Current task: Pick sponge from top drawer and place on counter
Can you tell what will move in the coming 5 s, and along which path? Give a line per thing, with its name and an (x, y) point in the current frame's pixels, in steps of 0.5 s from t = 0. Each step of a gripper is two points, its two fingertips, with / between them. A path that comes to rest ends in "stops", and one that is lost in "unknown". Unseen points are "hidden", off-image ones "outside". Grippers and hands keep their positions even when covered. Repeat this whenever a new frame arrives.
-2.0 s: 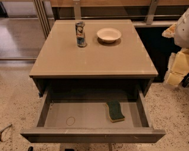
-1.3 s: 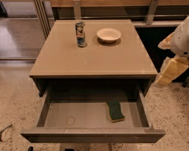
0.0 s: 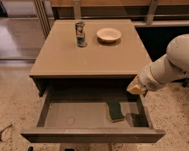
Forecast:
robot gripper with yellow fingers: (127, 90)/(130, 86) (126, 97)/(127, 93) (123, 108)/(125, 103) (121, 115)/(123, 103) (119, 125)/(124, 96) (116, 125)/(122, 95) (112, 125)/(119, 94) (109, 125)/(116, 96) (108, 125)/(115, 98) (108, 122)/(114, 100) (107, 122)/(113, 100)

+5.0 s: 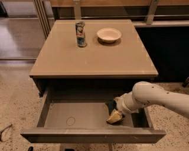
green and yellow sponge: (115, 111) (116, 105) (117, 93) (116, 87) (117, 82) (117, 74) (116, 67) (114, 64) (113, 60) (114, 57) (114, 56)
robot gripper with yellow fingers: (107, 122)/(113, 100) (110, 116)/(114, 94) (110, 105)/(113, 82) (108, 99)/(113, 76) (108, 93)/(113, 70) (108, 84)/(114, 63) (108, 76)/(114, 56) (106, 74)/(113, 54) (106, 69)/(113, 50) (107, 65)/(113, 47) (106, 64)/(113, 47)

